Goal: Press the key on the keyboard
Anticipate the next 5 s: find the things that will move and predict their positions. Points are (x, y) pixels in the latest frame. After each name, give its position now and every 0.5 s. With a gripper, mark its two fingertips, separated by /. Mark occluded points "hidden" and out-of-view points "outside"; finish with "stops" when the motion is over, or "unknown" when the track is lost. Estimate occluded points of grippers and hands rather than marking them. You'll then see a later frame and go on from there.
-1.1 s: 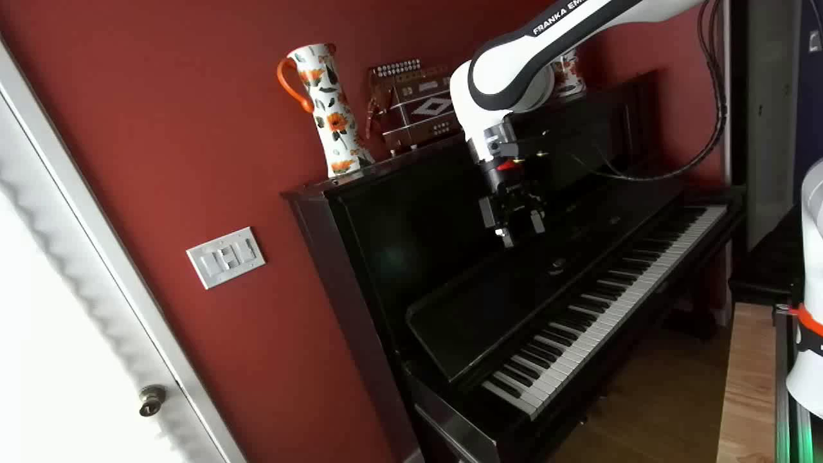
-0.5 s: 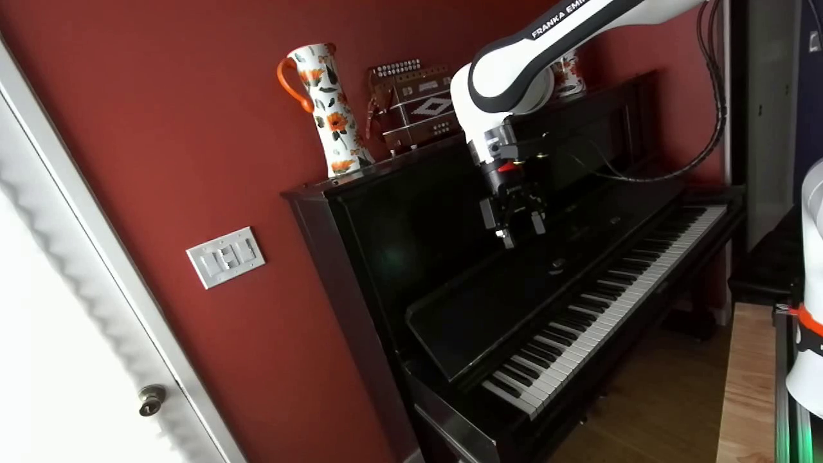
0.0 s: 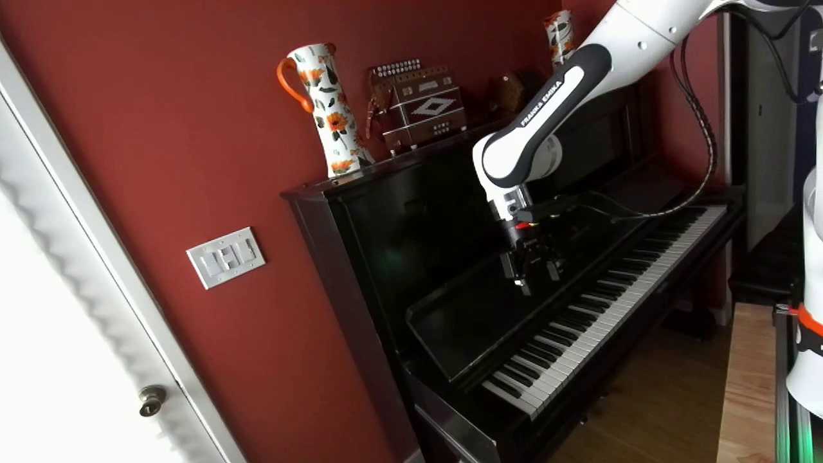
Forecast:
gripper: (556, 278)/(530, 292) (587, 307)/(566, 322) (594, 320)/(574, 335) (593, 323)/(576, 338) (594, 337)/(588, 343) (592, 343)/(592, 343) (589, 343)/(589, 343) stops

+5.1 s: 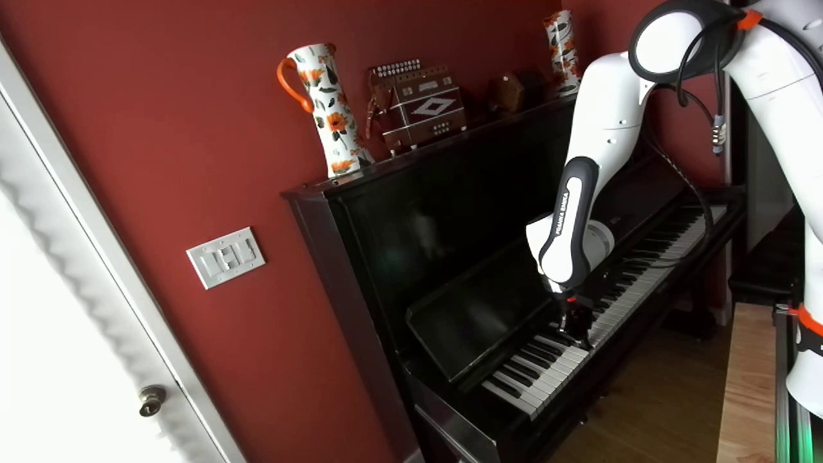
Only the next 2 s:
gripper: (587, 348)/(587, 348) (584, 342)/(584, 342) (577, 333)/(576, 333) (578, 319)/(569, 329) (580, 303)/(562, 323)

